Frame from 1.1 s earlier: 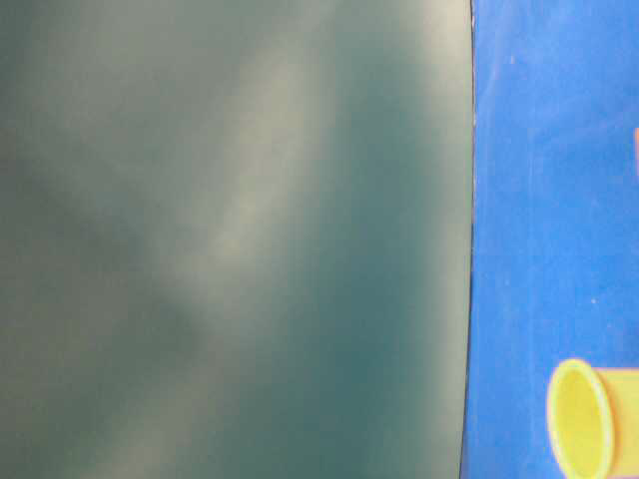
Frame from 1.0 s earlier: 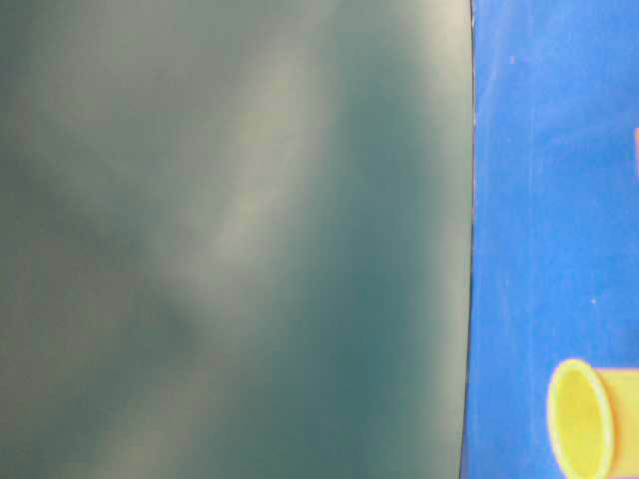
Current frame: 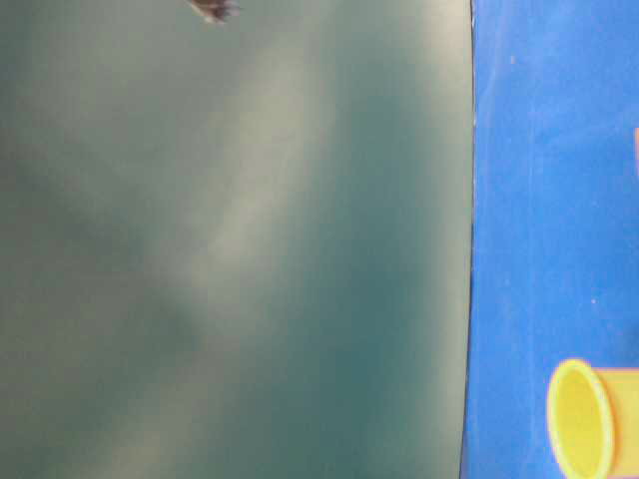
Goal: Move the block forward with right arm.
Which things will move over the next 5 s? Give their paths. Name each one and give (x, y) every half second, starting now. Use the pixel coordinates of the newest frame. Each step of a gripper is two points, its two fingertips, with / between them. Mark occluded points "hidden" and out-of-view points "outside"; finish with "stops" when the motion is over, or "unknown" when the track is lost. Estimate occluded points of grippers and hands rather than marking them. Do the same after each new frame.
orange block: (637, 152) (637, 152) (637, 152) hidden hidden hidden hidden hidden (351, 65) (252, 10) hidden
black gripper: outside outside (540, 156)/(510, 168) (590, 146)/(559, 162) (637, 138)/(606, 156) outside outside outside (370, 67)/(339, 85) (272, 0)/(240, 24) outside

